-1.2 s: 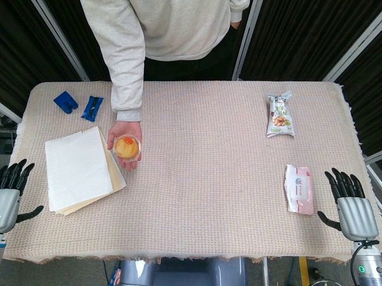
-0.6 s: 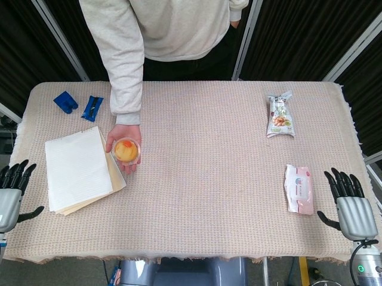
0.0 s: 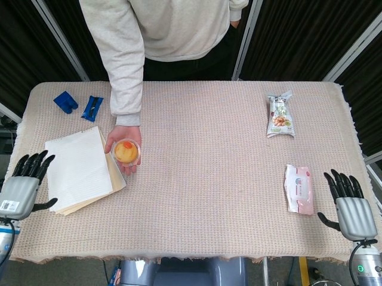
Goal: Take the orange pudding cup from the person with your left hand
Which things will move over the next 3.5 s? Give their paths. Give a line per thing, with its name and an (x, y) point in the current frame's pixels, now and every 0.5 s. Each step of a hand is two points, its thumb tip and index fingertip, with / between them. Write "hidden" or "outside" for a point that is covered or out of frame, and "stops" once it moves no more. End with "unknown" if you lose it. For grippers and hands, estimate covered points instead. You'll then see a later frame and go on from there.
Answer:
orange pudding cup: (127, 152) (125, 152) (123, 153) (123, 154) (111, 162) (85, 178) (77, 184) (76, 184)
left robot hand: (57, 200)/(54, 155) (97, 165)/(106, 132) (120, 162)/(128, 139) (130, 161)/(133, 148) (118, 167)/(121, 154) (91, 183)/(94, 171) (82, 199)/(92, 171) (70, 195)/(74, 156)
human hand on the left: (106, 153)/(122, 172) (104, 152)/(121, 172) (103, 151)/(119, 172) (104, 152)/(121, 173) (107, 151)/(125, 170) (107, 148)/(125, 166) (105, 146)/(123, 165) (104, 145)/(122, 164)

